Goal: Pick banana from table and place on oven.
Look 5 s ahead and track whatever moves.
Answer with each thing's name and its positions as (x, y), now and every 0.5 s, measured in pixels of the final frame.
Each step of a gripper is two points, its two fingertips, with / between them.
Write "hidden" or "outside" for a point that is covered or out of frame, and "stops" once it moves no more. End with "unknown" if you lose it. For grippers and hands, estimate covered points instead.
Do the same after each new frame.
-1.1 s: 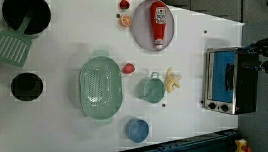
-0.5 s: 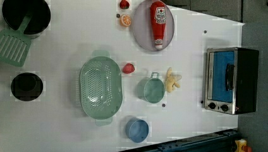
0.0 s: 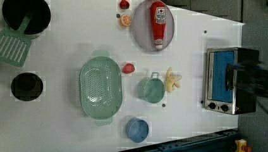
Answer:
peeled plush banana: (172, 81) (172, 81) (172, 81) (172, 81) (175, 82) (184, 83) (238, 82) (261, 84) (256, 85) (262, 94) (253, 88)
black robot gripper: (228, 67)/(234, 84) (183, 77)/(194, 90) (173, 77)/(183, 90) (168, 77)/(177, 87) (173, 78)/(180, 84) (183, 78)/(189, 84) (222, 76)/(229, 83) outside (254, 78)/(262, 84) (260, 89)/(267, 95) (263, 80)/(267, 96)

